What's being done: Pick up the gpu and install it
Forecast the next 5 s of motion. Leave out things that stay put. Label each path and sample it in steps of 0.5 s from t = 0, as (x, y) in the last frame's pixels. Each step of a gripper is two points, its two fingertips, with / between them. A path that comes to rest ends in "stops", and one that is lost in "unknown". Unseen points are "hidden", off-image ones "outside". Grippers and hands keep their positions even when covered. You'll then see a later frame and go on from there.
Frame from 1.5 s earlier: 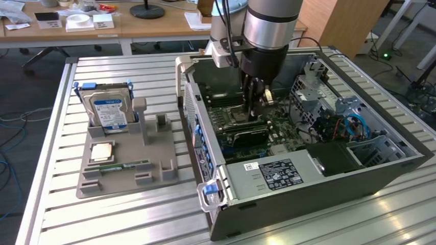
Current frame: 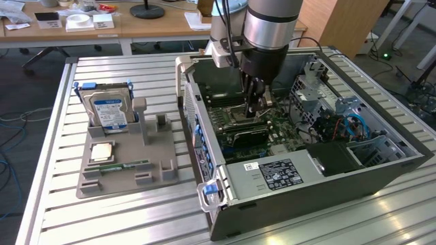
gripper: (249, 116)/(249, 117) (249, 116)/(249, 116) (250, 115)/(250, 115) (249, 114)/(249, 114) (248, 115)/(249, 115) (248, 117)/(248, 117) (247, 120)/(247, 120) (246, 122)/(246, 122) (246, 125)/(246, 125) stops

